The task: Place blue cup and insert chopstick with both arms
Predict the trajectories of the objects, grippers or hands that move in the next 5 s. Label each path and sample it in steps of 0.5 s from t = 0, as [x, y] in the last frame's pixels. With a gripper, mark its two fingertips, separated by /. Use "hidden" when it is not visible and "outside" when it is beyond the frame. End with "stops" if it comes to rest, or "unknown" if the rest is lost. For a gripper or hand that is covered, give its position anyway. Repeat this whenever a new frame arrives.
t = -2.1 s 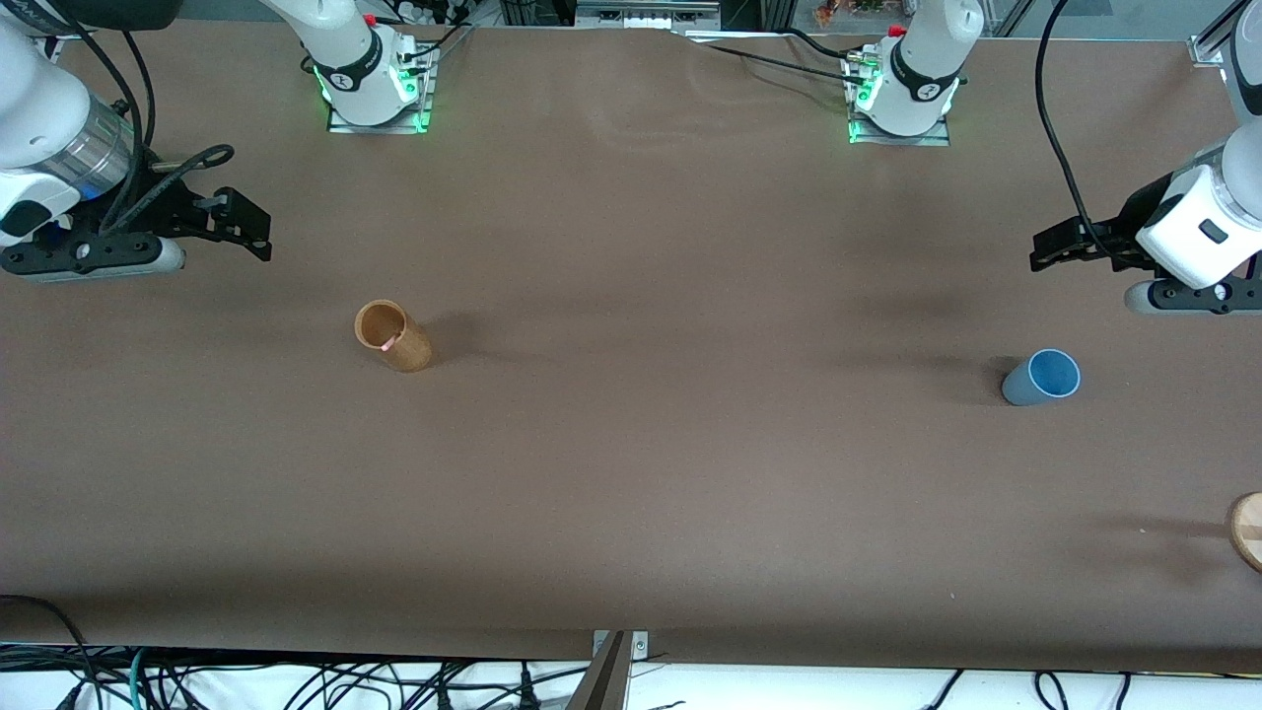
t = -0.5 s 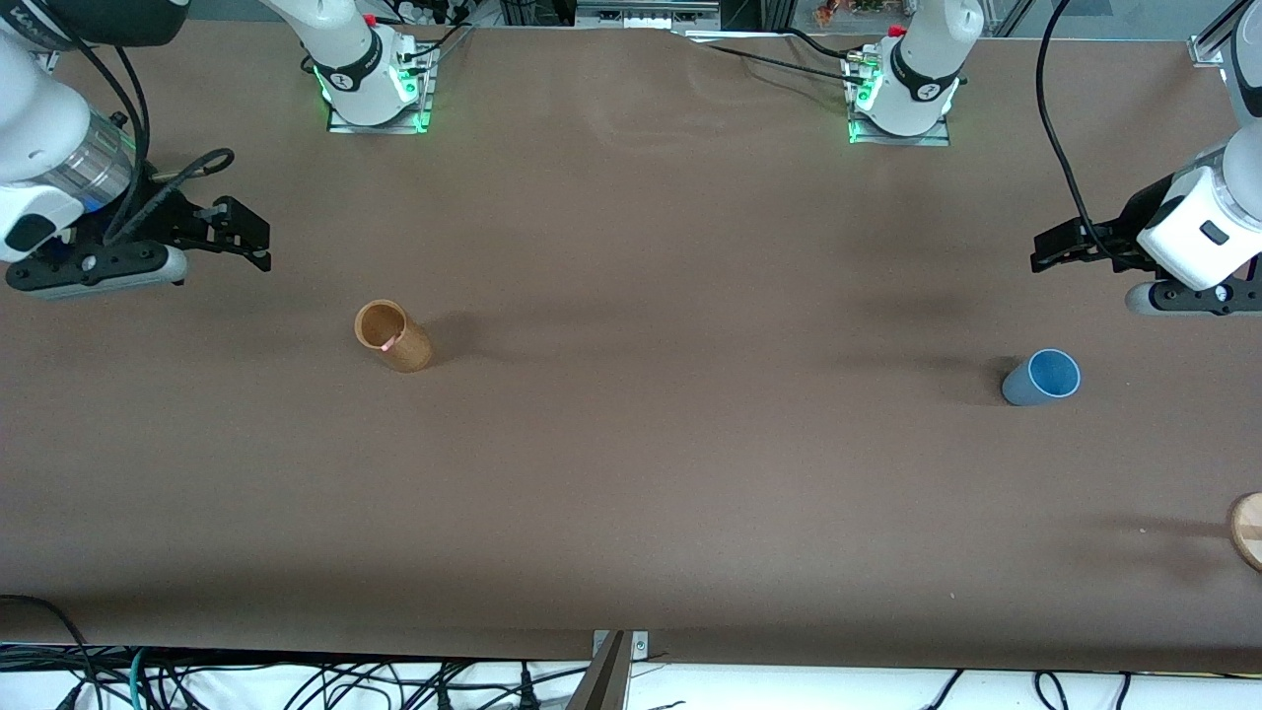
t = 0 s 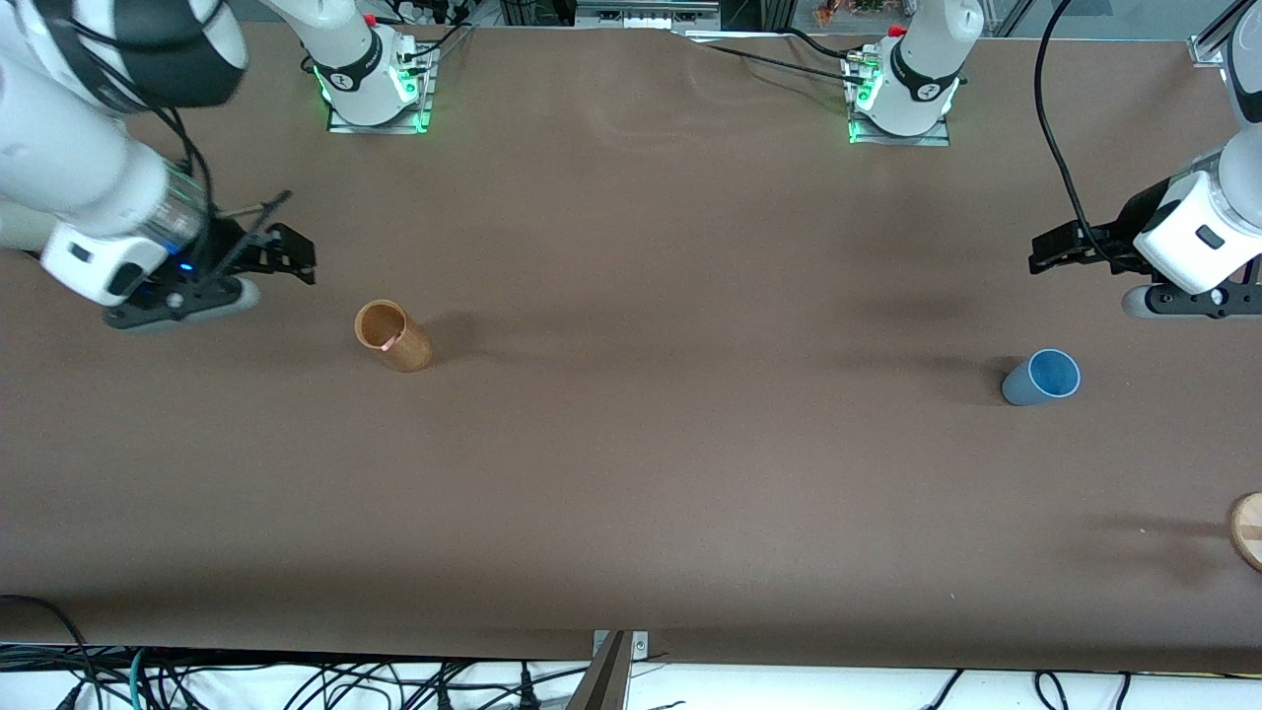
pink chopstick: [396, 345] [396, 345] hidden hidden hidden [357, 306] [325, 260] [303, 260] stops
robot's left gripper: [1034, 265]/[1109, 265] [1030, 268]/[1104, 269] [1016, 287]/[1087, 288] [1033, 339]/[1099, 336] [1019, 366]/[1081, 367] [1015, 375]/[1073, 380] [1009, 380]/[1066, 386] [1003, 387]/[1057, 392] [998, 386]/[1042, 391] [999, 380]/[1048, 387] [1006, 372]/[1058, 380]
robot's right gripper: [240, 297]/[312, 280] [326, 337]/[388, 319] [361, 353]/[413, 337] [384, 356]/[411, 347] [395, 354]/[399, 353] [356, 328]/[360, 327] [322, 290]/[326, 289] [295, 289]/[300, 288] [313, 290]/[317, 288] [299, 298]/[304, 297] [301, 293]/[306, 291]

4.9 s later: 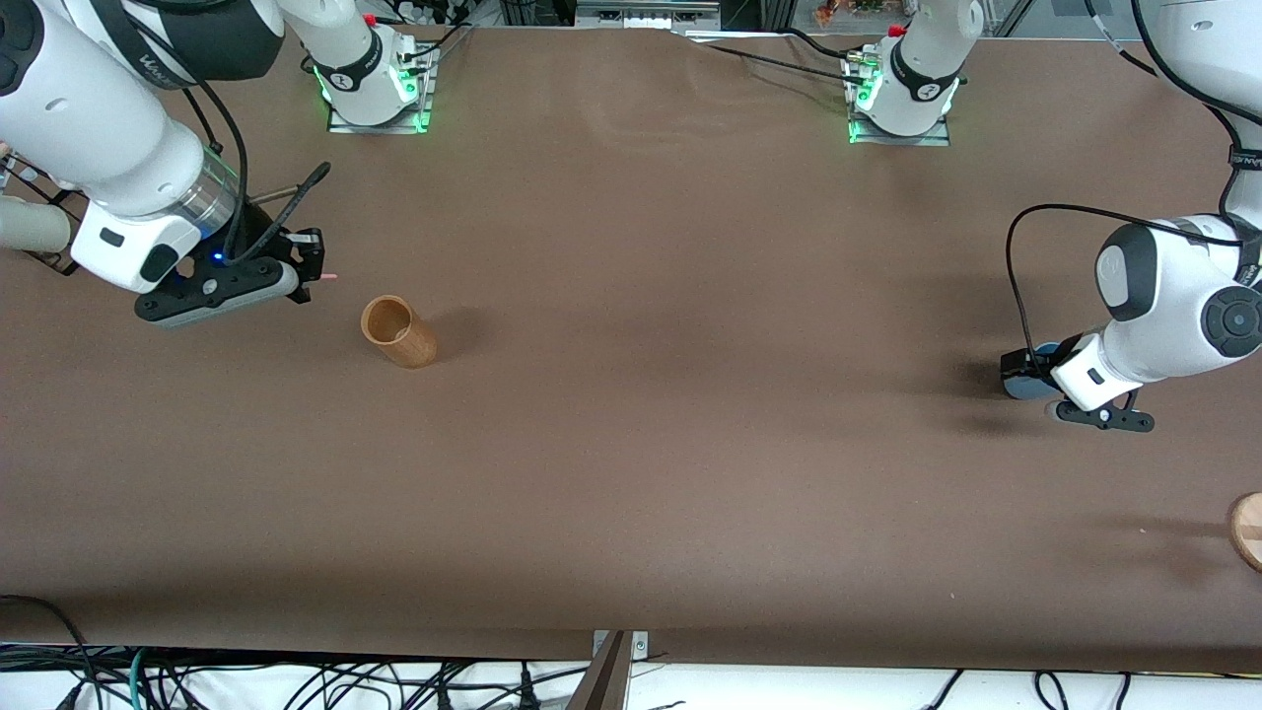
blue cup: [1039, 373] [1039, 371] [1039, 371] [1039, 371] [1039, 370] [1014, 373] [949, 389] hidden [690, 349] [676, 349] [676, 349]
pink chopstick: [308, 268] [298, 252] [295, 247] [292, 243] [292, 241] [300, 244] [306, 248] [308, 253] [309, 256] [315, 260] [326, 264]
robot's left gripper: [1006, 373]/[1058, 381] [1007, 365]/[1060, 373] [1005, 351]/[1057, 359] [994, 357]/[1043, 363] [1006, 355]/[1022, 357] [1012, 366]/[1015, 366] [861, 375]/[865, 376] [717, 357]/[720, 357] [658, 346]/[661, 346] [649, 348]/[658, 347] [626, 345]/[672, 339]
robot's right gripper: [301, 298]/[306, 296] [293, 281]/[298, 279] [280, 270]/[286, 269] [282, 271]/[287, 270] [288, 273]/[292, 272] [294, 276]/[299, 274] [303, 282]/[308, 280] [303, 286]/[307, 285] [304, 288]/[309, 287] [305, 290]/[310, 289] [317, 297]/[322, 295]

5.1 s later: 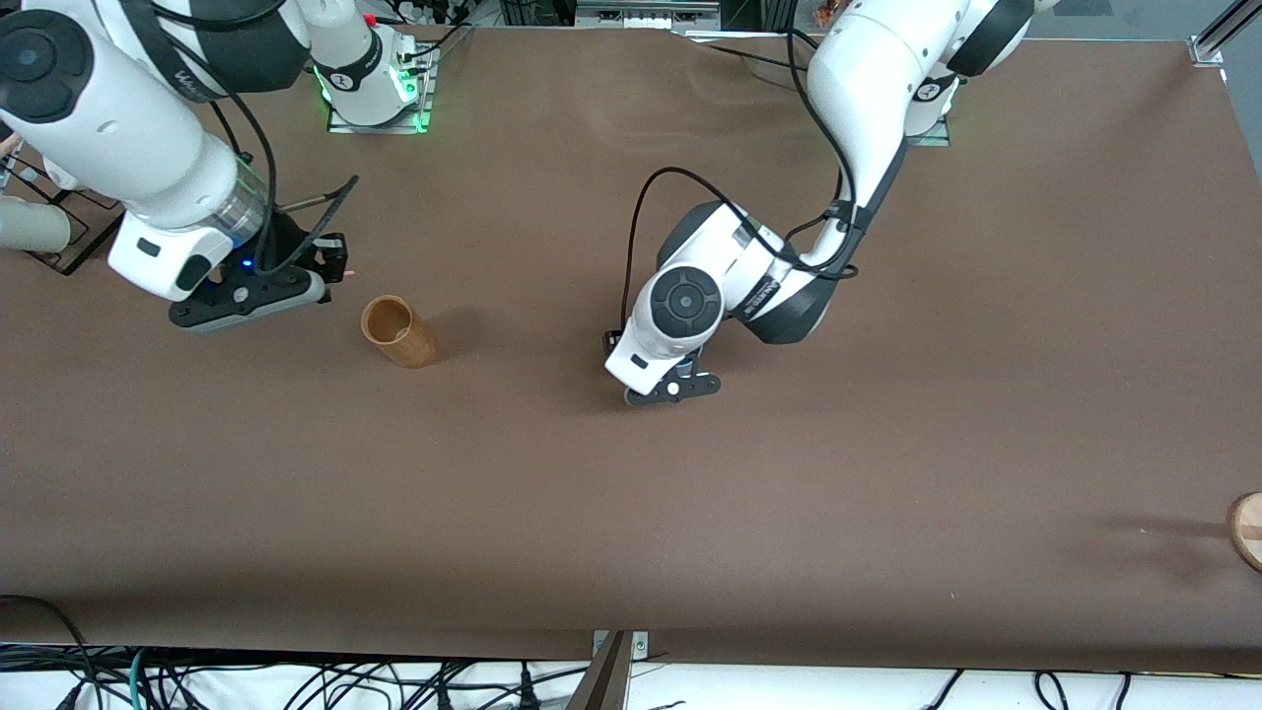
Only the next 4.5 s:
pink chopstick: [327, 264] [436, 290] hidden hidden hidden hidden hidden [670, 365] stops
robot's left gripper: [625, 345]/[675, 337] [705, 352]/[769, 342] [915, 328]/[987, 323] [1026, 288]/[1105, 290] [1043, 258]/[1121, 261] [1035, 262]/[1112, 265] [1023, 266]/[1100, 270] [1021, 268]/[1097, 274] stops
robot's right gripper: [322, 297]/[327, 296] [419, 315]/[424, 314] [579, 365]/[583, 364] [650, 370]/[654, 370] [667, 359]/[671, 359] [650, 362]/[671, 362] [561, 328]/[627, 336] [372, 319]/[449, 319] [177, 234]/[258, 228] [183, 233]/[263, 224]

